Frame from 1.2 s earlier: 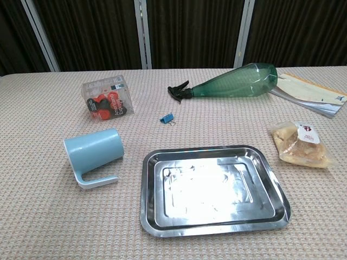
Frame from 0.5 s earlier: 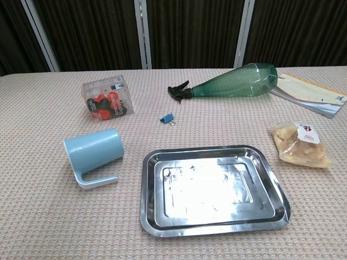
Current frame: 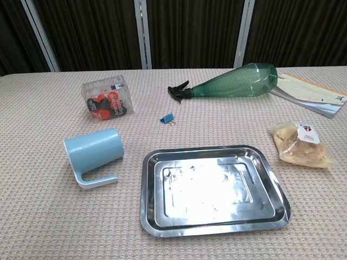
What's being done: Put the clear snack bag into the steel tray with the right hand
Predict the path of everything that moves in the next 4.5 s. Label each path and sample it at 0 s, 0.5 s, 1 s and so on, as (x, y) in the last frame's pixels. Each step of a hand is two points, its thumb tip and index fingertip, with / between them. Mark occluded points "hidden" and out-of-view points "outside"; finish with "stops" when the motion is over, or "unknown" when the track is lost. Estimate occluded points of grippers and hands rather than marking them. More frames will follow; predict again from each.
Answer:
clear snack bag: (300, 145) (300, 145) (300, 145) (300, 146) (304, 146) (287, 133) (246, 142) (214, 169) (208, 183) (208, 183)
right robot hand: outside outside (331, 155)/(295, 96) (309, 165)/(280, 122) (299, 156)/(283, 134) (282, 138)/(269, 120) (247, 148)/(220, 117) (240, 156)/(203, 104) (265, 144)/(229, 77) outside

